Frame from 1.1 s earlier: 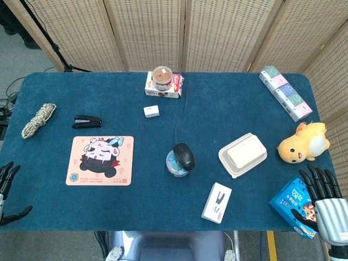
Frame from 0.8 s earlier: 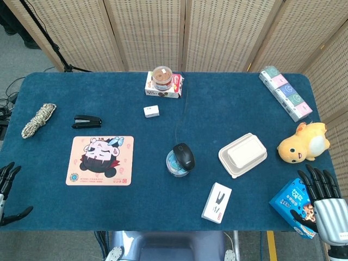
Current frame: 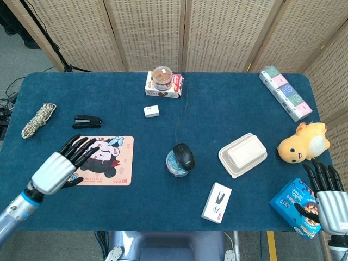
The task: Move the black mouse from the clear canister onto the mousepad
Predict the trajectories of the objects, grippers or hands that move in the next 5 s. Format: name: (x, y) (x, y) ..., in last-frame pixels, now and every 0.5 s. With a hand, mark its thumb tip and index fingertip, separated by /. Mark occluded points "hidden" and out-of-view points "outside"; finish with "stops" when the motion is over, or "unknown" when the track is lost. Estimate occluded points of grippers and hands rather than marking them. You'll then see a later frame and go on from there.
black wired mouse: (184, 157) (184, 157) (184, 157) (184, 157) (184, 157) (187, 156) (183, 154) (154, 151) (113, 149) (104, 158) (102, 160)
left robot hand: (83, 179)/(99, 148) (132, 162)/(155, 147) (171, 163)/(188, 152) (184, 166)/(203, 153) (186, 167)/(204, 156) (184, 168)/(201, 157) (180, 166)/(195, 156) (151, 163)/(166, 152) (110, 161)/(125, 148) (100, 169)/(115, 158) (98, 172)/(114, 160)
right robot hand: (295, 204)/(304, 164) (300, 198)/(310, 159) (306, 195)/(320, 155) (312, 193)/(329, 153) (315, 192)/(333, 152) (316, 192)/(334, 151) (315, 193)/(332, 152) (310, 194)/(326, 154) (302, 194)/(314, 154) (301, 194)/(312, 155) (300, 195)/(311, 155)

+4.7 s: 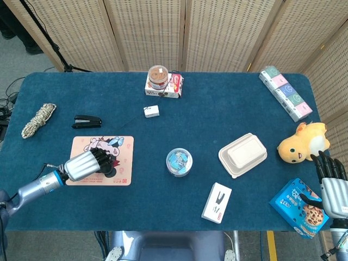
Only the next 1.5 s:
left robot hand: (99, 172)/(113, 162) (98, 171)/(114, 159) (97, 171)/(115, 158) (88, 172)/(109, 156)

